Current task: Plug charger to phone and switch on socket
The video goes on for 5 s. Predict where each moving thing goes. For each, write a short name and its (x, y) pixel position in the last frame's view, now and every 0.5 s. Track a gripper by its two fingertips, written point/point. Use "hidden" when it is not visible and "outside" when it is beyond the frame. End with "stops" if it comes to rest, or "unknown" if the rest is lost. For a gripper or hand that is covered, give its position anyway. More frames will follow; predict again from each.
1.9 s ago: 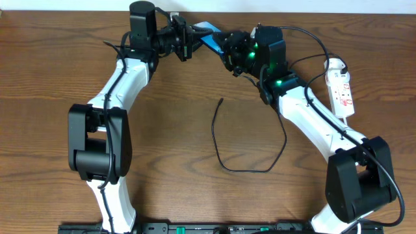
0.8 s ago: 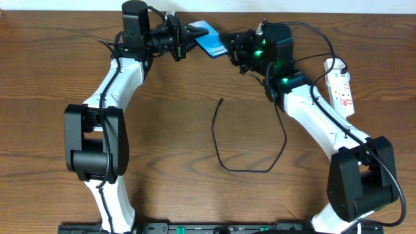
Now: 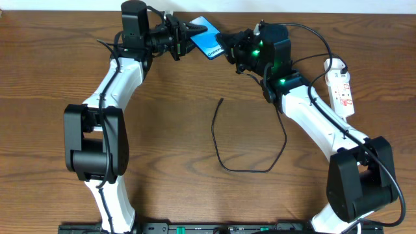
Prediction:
blue Galaxy smartphone: (207, 38) (198, 38) (190, 38) (178, 37) (172, 40) (172, 45) stops
robot's left gripper: (206, 34)/(206, 28) (207, 31)/(207, 30) (206, 32)/(206, 31) (177, 29)/(177, 28) (174, 32)/(174, 31) (175, 37)/(175, 37) stops
robot's right gripper: (217, 37)/(217, 37) (217, 38)/(217, 38) (213, 42)/(215, 48) (229, 55)/(235, 61) (220, 75)/(227, 79) (221, 90)/(228, 93) (217, 102)/(222, 104) (214, 105)/(219, 107) (215, 108)/(220, 110) (215, 108)/(217, 109) (213, 101)/(213, 101)

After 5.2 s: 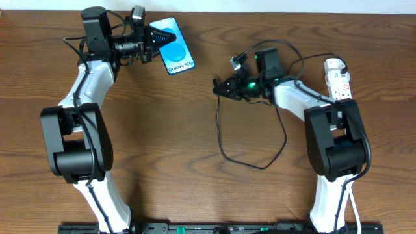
blue Galaxy smartphone: (172, 46) (172, 42) (170, 29) (170, 29) (174, 29) (178, 30) (178, 30) (177, 29) (177, 29) (180, 29) (181, 32)
black charging cable: (269, 112) (268, 111) (267, 109) (261, 108) (257, 106) (255, 104) stops
robot's left gripper: (175, 37)/(175, 37) (174, 31)/(174, 31) (172, 19)/(172, 18) (173, 17)/(173, 17) (175, 19)/(174, 18) (182, 20)/(182, 20) (182, 20)/(181, 20) (181, 19)/(181, 19) (182, 19)/(182, 18) (184, 19)/(184, 18) (185, 24)/(185, 23)
robot's right gripper: (215, 91)/(215, 91) (212, 90)/(212, 90) (210, 87)/(210, 87) (195, 92)/(195, 92) (194, 87)/(194, 87) (193, 82)/(193, 82) (192, 78)/(192, 78) (192, 75)/(192, 75) (192, 74)/(192, 74) (192, 73)/(192, 73) (192, 75)/(195, 76)

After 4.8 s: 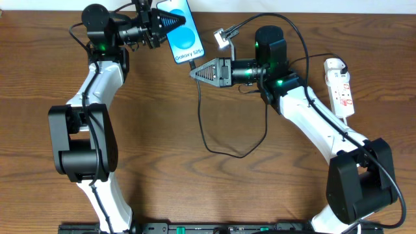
blue Galaxy smartphone: (181, 30) (181, 35) (184, 45) (186, 55) (187, 67) (186, 88) (185, 100) (184, 96) (188, 94) (190, 96) (191, 97)
black charging cable: (254, 102) (252, 105) (253, 107) (255, 110) (255, 115) (258, 126) (259, 132) (257, 132) (258, 131) stops
robot's left gripper: (184, 20)/(184, 19) (185, 25)/(185, 25) (185, 27)/(185, 27) (185, 36)/(185, 36) (187, 60)/(187, 60) (191, 84)/(191, 84) (183, 94)/(183, 94) (188, 91)/(188, 91) (191, 89)/(192, 88) (193, 92)/(194, 92) (192, 92)/(195, 91)
robot's right gripper: (192, 73)/(192, 73) (193, 77)/(197, 78) (222, 69)/(226, 72) (227, 79)/(235, 82) (241, 81)/(253, 84) (250, 71)/(264, 71) (254, 71)/(268, 72) (255, 73)/(268, 73) stops

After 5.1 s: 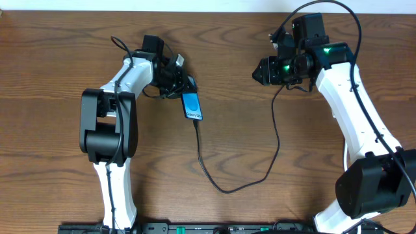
robot's left gripper: (191, 93)/(195, 91) (186, 95)/(191, 92) (182, 94)/(188, 92) (177, 93)/(186, 90) (175, 94)/(185, 91) (153, 74)/(166, 69) (140, 64)/(167, 56) stops
robot's right gripper: (255, 75)/(269, 76) (255, 76)/(269, 76) (256, 77)/(270, 77) (256, 77)/(270, 77) (256, 77)/(270, 77) (256, 77)/(270, 77) (262, 74)/(275, 75) (291, 67)/(303, 69) (320, 69)/(333, 74) (352, 76)/(361, 81) (370, 79)/(370, 79)

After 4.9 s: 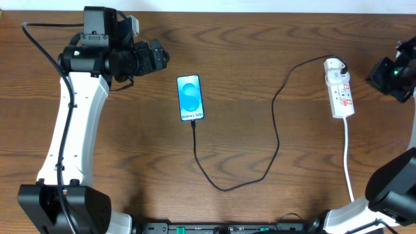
robot's right gripper: (370, 78)/(370, 78) (363, 84)/(363, 84) (358, 81)/(358, 81) (352, 84)/(352, 84) (350, 85)/(350, 85) (349, 84)/(349, 84) (348, 85)/(348, 85) stops

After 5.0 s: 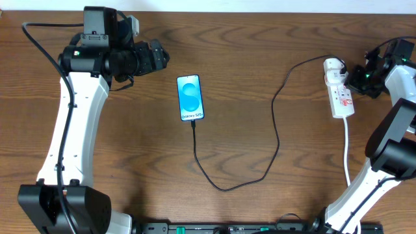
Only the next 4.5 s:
robot's right gripper: (345, 85)/(345, 85) (346, 85)/(346, 85) (346, 86)/(346, 86) (347, 83)/(348, 84) (351, 74)/(355, 76) (354, 56)/(357, 58) (332, 36)/(338, 37) (286, 51)/(295, 49) (279, 62)/(313, 56) (288, 50)/(326, 41)

